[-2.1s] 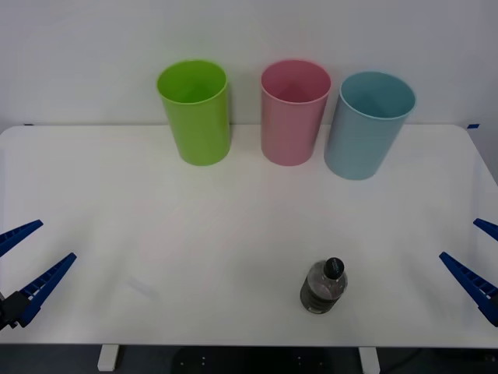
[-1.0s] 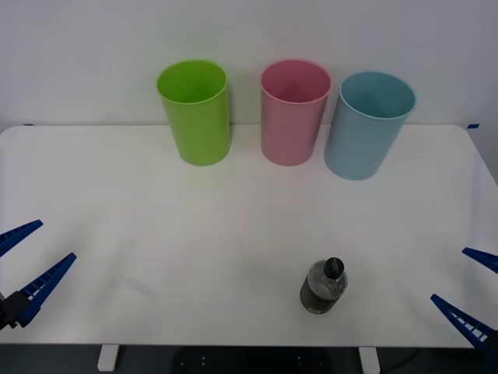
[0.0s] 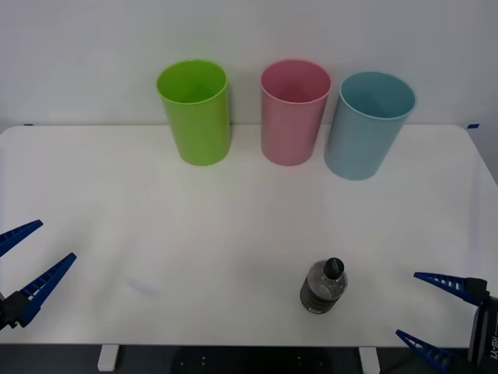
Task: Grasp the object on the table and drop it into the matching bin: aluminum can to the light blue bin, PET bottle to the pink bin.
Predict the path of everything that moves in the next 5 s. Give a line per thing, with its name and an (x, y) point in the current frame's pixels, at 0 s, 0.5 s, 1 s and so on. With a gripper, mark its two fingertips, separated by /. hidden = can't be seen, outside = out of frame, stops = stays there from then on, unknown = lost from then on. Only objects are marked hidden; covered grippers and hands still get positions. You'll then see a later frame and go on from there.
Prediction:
PET bottle with black cap: (323, 287) (323, 287) (323, 287) (323, 287) (323, 286) (324, 286) (327, 280) (334, 267) (341, 253) (352, 218) (365, 168)
robot's right gripper: (401, 330)/(418, 278) (375, 327)/(390, 276) (347, 318)/(364, 270) (321, 313)/(339, 267) (304, 309)/(324, 263) (306, 301)/(320, 266) (311, 285)/(315, 277) (317, 277)/(320, 269) (325, 257)/(329, 250) (335, 218)/(340, 212) (347, 172)/(353, 167)

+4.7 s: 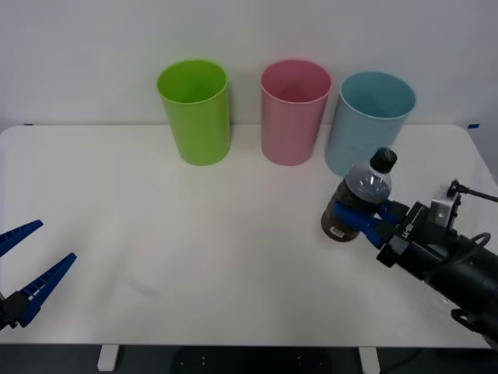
PET bottle with black cap: (358, 197) (370, 143) (368, 85) (351, 49) (326, 34) (310, 31) (304, 32) (294, 91) (289, 119) stops
robot's right gripper: (340, 197)/(346, 192) (351, 144)/(356, 140) (352, 78)/(358, 75) (333, 46)/(340, 43) (310, 35)/(317, 32) (297, 30)/(304, 29) (292, 34)/(300, 32) (275, 38)/(315, 27) (277, 43)/(321, 27) (292, 71)/(333, 48) (316, 116)/(354, 86)

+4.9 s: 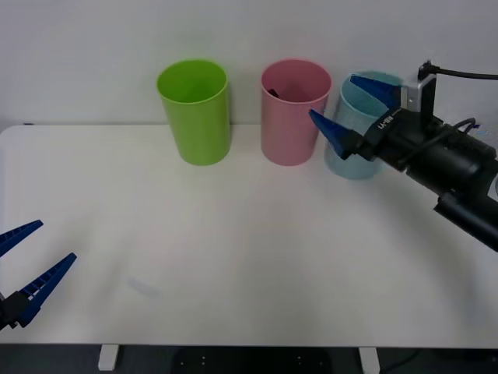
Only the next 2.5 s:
robot's right gripper: (314, 110)/(352, 81) (336, 162)/(368, 125) (356, 210)/(384, 167) (381, 258)/(404, 212) (393, 278)/(416, 232) (392, 284)/(415, 238)

